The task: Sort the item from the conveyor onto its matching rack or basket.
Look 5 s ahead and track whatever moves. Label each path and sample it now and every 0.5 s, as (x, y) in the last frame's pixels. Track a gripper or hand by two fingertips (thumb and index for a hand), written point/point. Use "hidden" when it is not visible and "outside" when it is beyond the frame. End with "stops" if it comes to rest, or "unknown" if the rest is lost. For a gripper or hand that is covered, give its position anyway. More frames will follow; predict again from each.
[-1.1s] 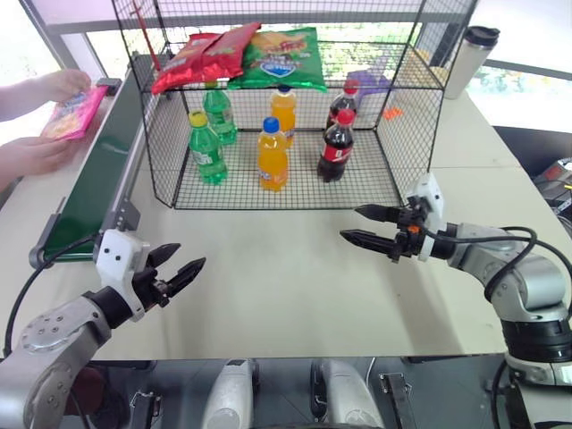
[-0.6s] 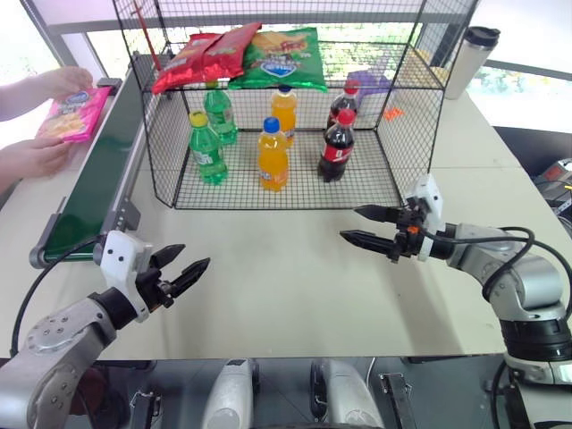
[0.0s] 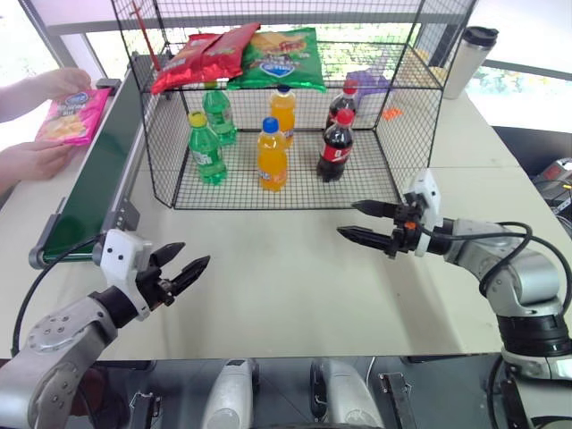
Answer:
pink chip bag: (72, 118) (78, 90) (122, 90) (114, 117) (97, 151) (82, 189) (65, 225) (57, 235) (41, 206) (63, 99) (153, 67)
left gripper: (185, 242)/(210, 256) (184, 239)/(210, 252) (184, 238)/(209, 252) (126, 223)/(161, 241) (72, 226)/(109, 248) (45, 248)/(75, 272) (44, 257)/(68, 275) (45, 249)/(49, 263) (20, 246)/(22, 255) outside (58, 45)/(65, 50)
right gripper: (351, 205)/(336, 229) (344, 204)/(330, 228) (342, 205)/(327, 230) (335, 193)/(322, 218) (309, 187)/(297, 213) (270, 191)/(261, 219) (268, 194)/(258, 222) (273, 192)/(262, 220) (284, 185)/(271, 210) (298, 164)/(287, 185) (293, 145)/(280, 169)
hand on the left: (64, 143)/(74, 147) (70, 116)/(73, 119) outside outside outside outside outside outside outside outside outside
hand on the right: (79, 90)/(90, 88) (82, 66)/(94, 62) (86, 49)/(95, 40) outside outside outside outside outside outside outside outside

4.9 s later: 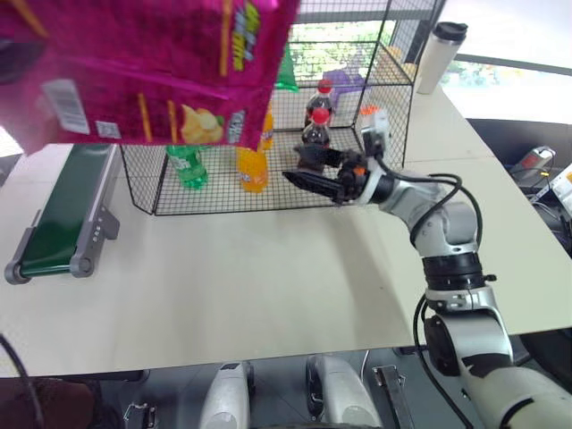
pink chip bag: (143, 61) (192, 89) (192, 73) (192, 97) (198, 84) (219, 85) (223, 88) (277, 94) (413, 14) (380, 24) (356, 46)
left gripper: (40, 43)/(47, 48) (130, 55)/(137, 59) (114, 38)/(122, 41) (138, 58)/(145, 62) (138, 52)/(145, 55) (162, 62)/(169, 65) (170, 76)/(177, 79) (124, 125)/(139, 141) (164, 137)/(177, 147) (181, 152)/(198, 159) (185, 151)/(202, 158)
right gripper: (294, 149)/(282, 173) (288, 131)/(273, 157) (314, 160)/(305, 195) (302, 136)/(288, 173) (308, 157)/(300, 197) (288, 127)/(271, 161) (283, 128)/(278, 133) (324, 128)/(319, 132) (450, 25)/(444, 33) (402, 27)/(398, 34) (373, 55)/(368, 62)

